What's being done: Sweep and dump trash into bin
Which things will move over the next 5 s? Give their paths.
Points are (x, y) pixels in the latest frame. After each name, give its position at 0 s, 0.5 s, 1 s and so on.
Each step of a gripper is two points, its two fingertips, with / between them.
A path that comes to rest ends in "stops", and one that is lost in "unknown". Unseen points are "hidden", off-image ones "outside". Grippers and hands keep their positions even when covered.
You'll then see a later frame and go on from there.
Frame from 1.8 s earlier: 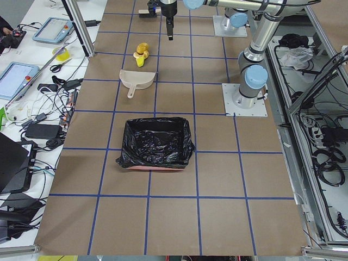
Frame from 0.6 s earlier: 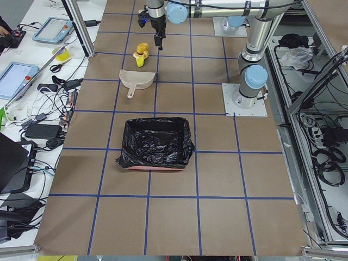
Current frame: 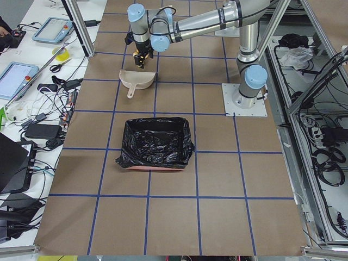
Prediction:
beige hand brush with black bristles: (152, 11) (152, 11) (152, 11) (152, 11) (152, 11) (152, 11) (152, 11) (152, 11) (148, 13) (146, 19) (145, 28)
robot's left gripper: (143, 68)/(152, 58) (129, 74)/(143, 69) (126, 85)/(141, 84) (127, 90)/(142, 89) (127, 92)/(141, 91) (127, 92)/(140, 91) (126, 91)/(140, 90) (128, 93)/(140, 92) (130, 92)/(139, 91) stops
robot's right gripper: outside (164, 1)/outside (163, 8)/(162, 2) (163, 10)/(163, 4) (164, 11)/(163, 6) (164, 13)/(164, 8) (165, 13)/(165, 9) (165, 12)/(165, 11) (162, 13)/(162, 11) (159, 21)/(159, 19) (158, 29)/(158, 27)

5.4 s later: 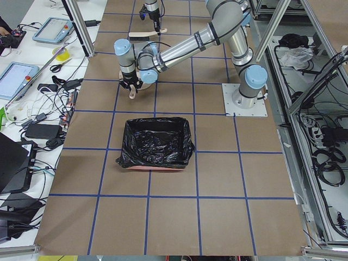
beige dustpan: (136, 80) (136, 80) (136, 80) (136, 80) (136, 80) (136, 80) (136, 80) (136, 79) (136, 77) (136, 77) (143, 88)
beige hand brush with black bristles: (144, 35) (147, 40) (149, 45) hidden hidden hidden (147, 65) (143, 53) (139, 41) (137, 30) (138, 18)
robot's left gripper: (132, 92)/(137, 92) (131, 93)/(136, 92) (131, 92)/(136, 92) (131, 92)/(136, 92) (131, 92)/(136, 92) (131, 91)/(137, 91) (131, 91)/(136, 91) (131, 91)/(136, 91) (131, 91)/(136, 91) (132, 87)/(137, 87) (137, 89)/(143, 88)
robot's right gripper: (159, 36)/(159, 34) (162, 41)/(162, 39) (163, 48)/(164, 45) (160, 57)/(161, 54) (160, 65)/(161, 63) (162, 72)/(163, 70) (159, 70)/(161, 68) (159, 69)/(160, 67) (157, 63)/(158, 61) (152, 32)/(153, 29) (154, 8)/(154, 5)

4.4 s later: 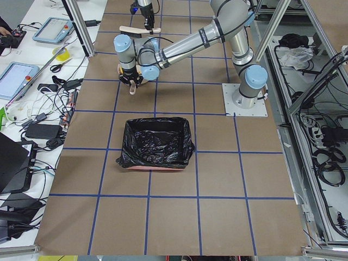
beige dustpan: (135, 76) (142, 86) (148, 97) (155, 112) (164, 132) (160, 132) (154, 129) (148, 125) (143, 104) (140, 90) (139, 82)
beige hand brush with black bristles: (136, 32) (138, 20) (140, 8) (142, 4) (145, 8) (146, 9) (146, 9) (146, 9) (147, 10) stops
orange-yellow potato-shaped item: hidden hidden (157, 101) (161, 110) (168, 128) (161, 132) (152, 134) (143, 135) stops
pale curved bread piece: hidden hidden (163, 98) (166, 108) (174, 126) (171, 131) (166, 133) (161, 136) stops
yellow sponge piece: hidden hidden hidden hidden (156, 131) (153, 138) (150, 145) (147, 152) stops
robot's left gripper: (131, 88)/(136, 88) (136, 87)/(142, 87) (144, 108)/(150, 107) (152, 132)/(159, 131) (152, 146)/(160, 145) (136, 136)/(144, 136) (131, 132)/(139, 132) (125, 126)/(132, 127) (121, 108)/(128, 110) (126, 95)/(132, 96) (130, 91)/(135, 91)
robot's right gripper: (152, 37)/(153, 35) (153, 10)/(154, 8) (155, 2)/outside (158, 6)/(158, 4) (158, 10)/(158, 8) (159, 10)/(159, 8) (159, 10)/(159, 8) (160, 11)/(160, 9) (160, 11)/(160, 9) (160, 11)/(161, 9) (159, 11)/(160, 6)

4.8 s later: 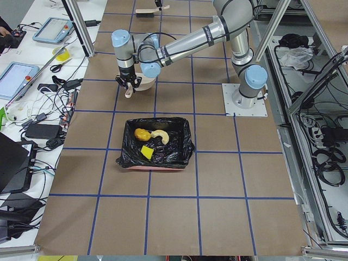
robot's left gripper: (129, 91)/(134, 92) (130, 91)/(135, 91) (131, 91)/(136, 91) (131, 92)/(136, 92) (130, 91)/(137, 91) (125, 87)/(140, 86) (134, 76)/(149, 72) (152, 66)/(167, 61) (160, 62)/(169, 53) (164, 58)/(165, 47) (167, 51)/(165, 40)
robot's right gripper: (160, 11)/(160, 8) (157, 3)/outside outside outside outside outside outside stops

